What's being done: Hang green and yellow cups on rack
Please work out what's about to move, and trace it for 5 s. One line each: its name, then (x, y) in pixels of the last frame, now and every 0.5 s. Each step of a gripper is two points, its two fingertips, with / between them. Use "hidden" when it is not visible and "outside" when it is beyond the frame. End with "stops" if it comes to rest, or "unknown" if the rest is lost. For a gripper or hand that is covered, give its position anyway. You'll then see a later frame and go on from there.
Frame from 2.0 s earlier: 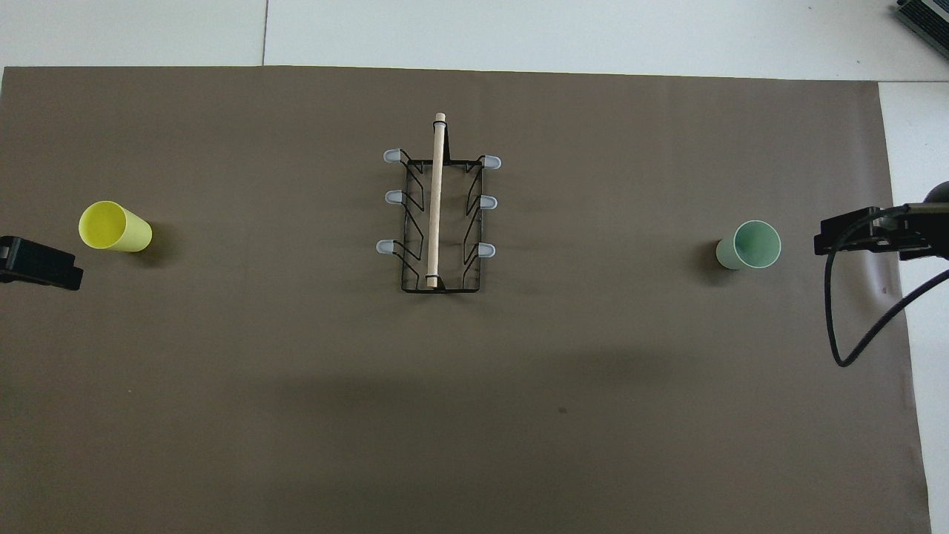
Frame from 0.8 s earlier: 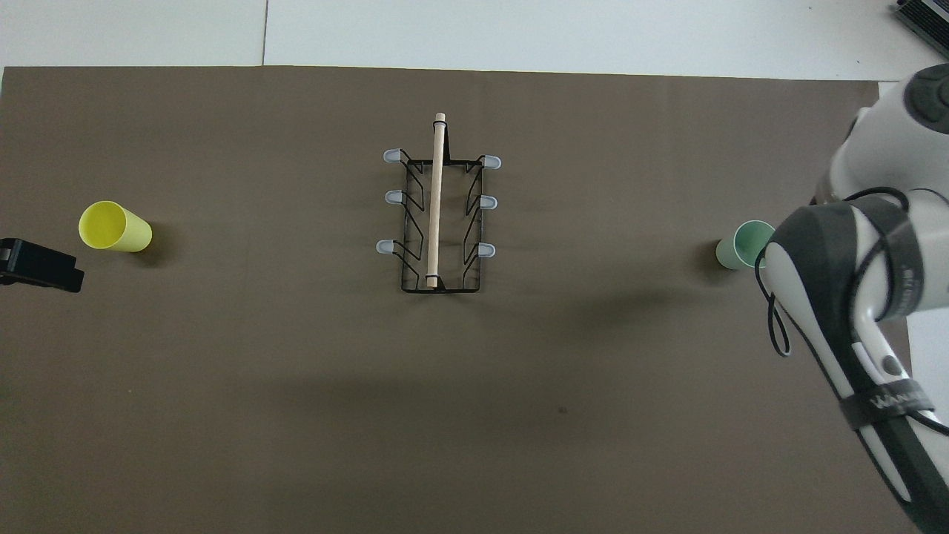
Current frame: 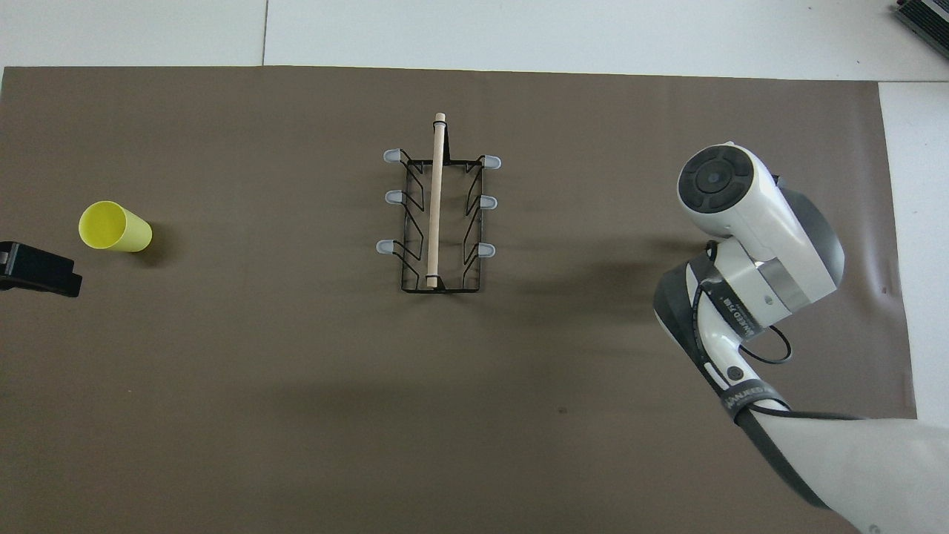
pale green cup: hidden (749, 246) (749, 246) (749, 246) (750, 246) (755, 245) (761, 249) (771, 242) (772, 225) (706, 195) (625, 162)
robot's left gripper: (62, 285)/outside (12, 224)/outside (11, 191)/outside (32, 197)/(10, 253) (49, 210)/(47, 267) (37, 220)/(48, 273) (66, 216)/(80, 266) (94, 222)/(114, 266) (89, 223)/(116, 262) (108, 219)/(137, 255) (108, 210)/(138, 242)
robot's right gripper: (763, 211)/(749, 266) (744, 212)/(745, 266) (738, 216)/(743, 268) (742, 218)/(751, 269) (746, 222)/(756, 273) (753, 224)/(764, 274) (756, 230)/(764, 266) (770, 218)/(769, 257) (795, 210)/(776, 250) (758, 198)/(730, 230) (646, 151)/(615, 179)

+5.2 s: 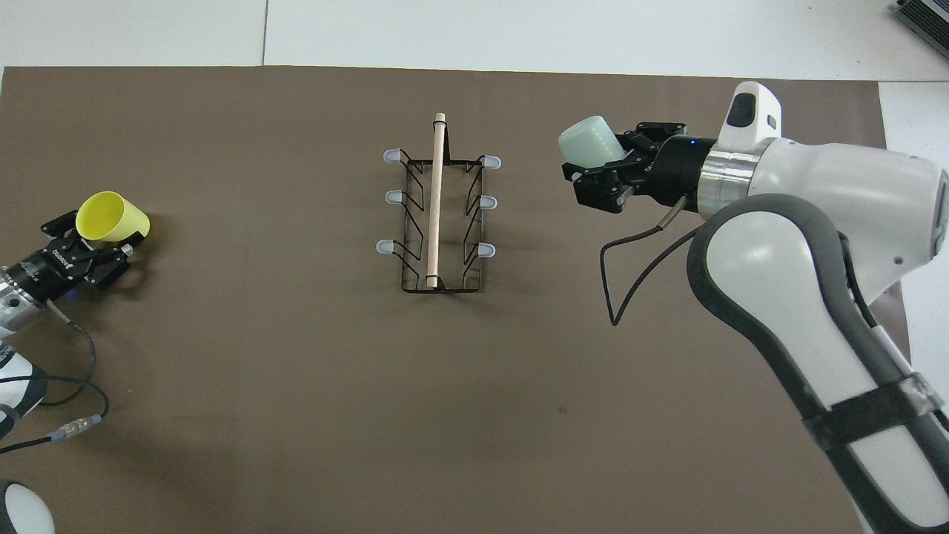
yellow cup: (113, 218) (98, 204) (60, 192) (52, 191) (69, 198) (88, 204) (95, 181) (142, 171) hidden (267, 196) (313, 208)
pale green cup: (592, 148) (565, 198) (536, 216) (509, 226) (495, 234) (489, 237) (481, 245) (483, 249) (483, 249) hidden hidden
robot's left gripper: (114, 208)/(138, 232) (100, 193)/(126, 217) (56, 175)/(84, 208) (44, 175)/(66, 216) (86, 167)/(99, 213) (81, 175)/(82, 225) (79, 151)/(76, 204) (116, 135)/(109, 189) (188, 144)/(177, 196) (246, 170)/(231, 221) (320, 184)/(303, 229)
robot's right gripper: (601, 143)/(570, 170) (565, 184)/(538, 214) (539, 198)/(511, 229) (504, 206)/(476, 239) (492, 215)/(465, 247) (490, 216)/(463, 248) (481, 225)/(455, 259) (497, 211)/(460, 256) (577, 176)/(534, 225) (666, 149)/(630, 205) (729, 146)/(695, 203)

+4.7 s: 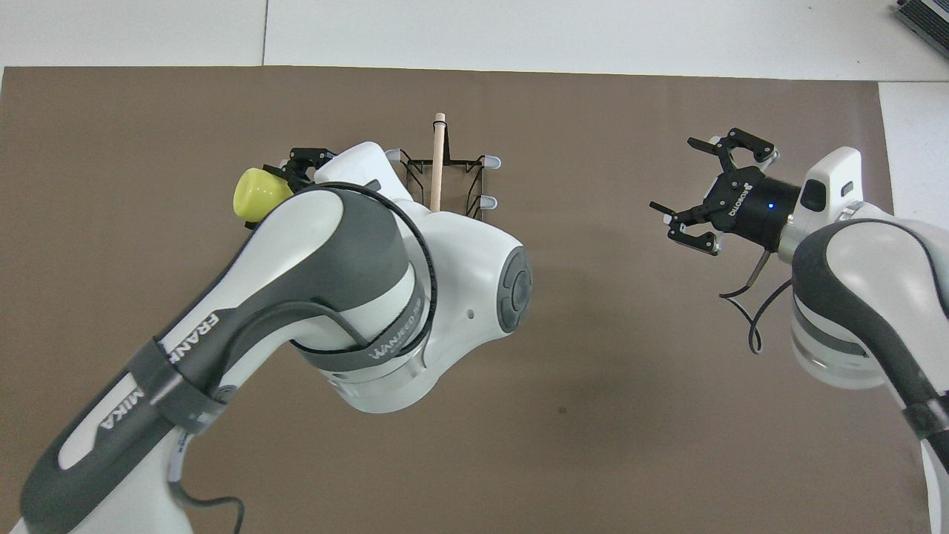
yellow cup: (267, 196) (331, 213) (349, 226) (369, 236) (378, 242) (391, 247) hidden hidden (391, 251) stops
robot's left gripper: (268, 171)/(253, 221) (329, 187)/(312, 231) (350, 204)/(332, 246) (372, 213)/(352, 254) (375, 217)/(356, 257) (401, 219)/(374, 276) (402, 225)/(376, 284) (344, 203)/(315, 268) (255, 187)/(201, 242) (186, 193)/(106, 231) (127, 231)/(41, 235)
robot's right gripper: (687, 146)/(652, 204) (751, 152)/(716, 208) (837, 157)/(791, 209) (878, 194)/(810, 216) (929, 260)/(845, 259) (909, 287)/(830, 278) (907, 265)/(829, 256) (904, 257)/(826, 250) stops

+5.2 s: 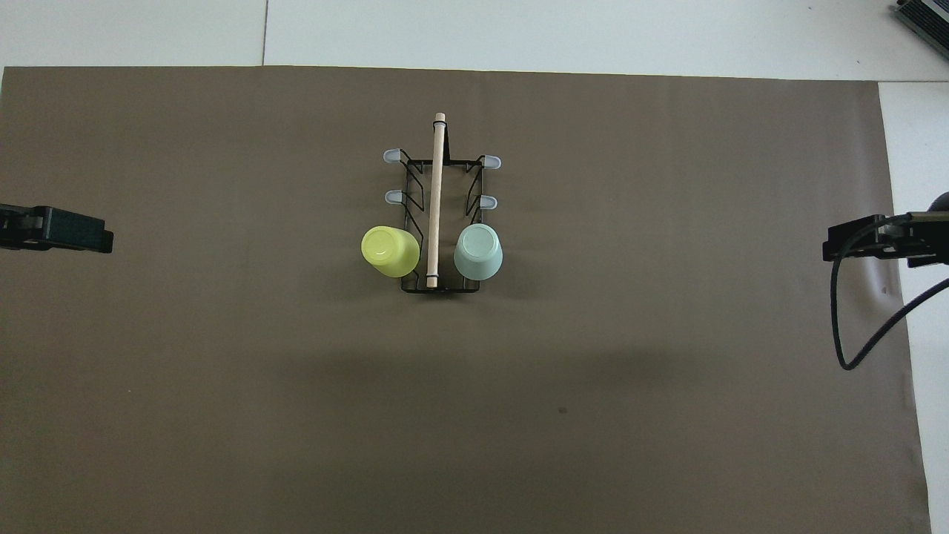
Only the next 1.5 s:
robot's left gripper: (105, 240)/(18, 238) (74, 262)/outside (73, 265)/outside (64, 265)/outside

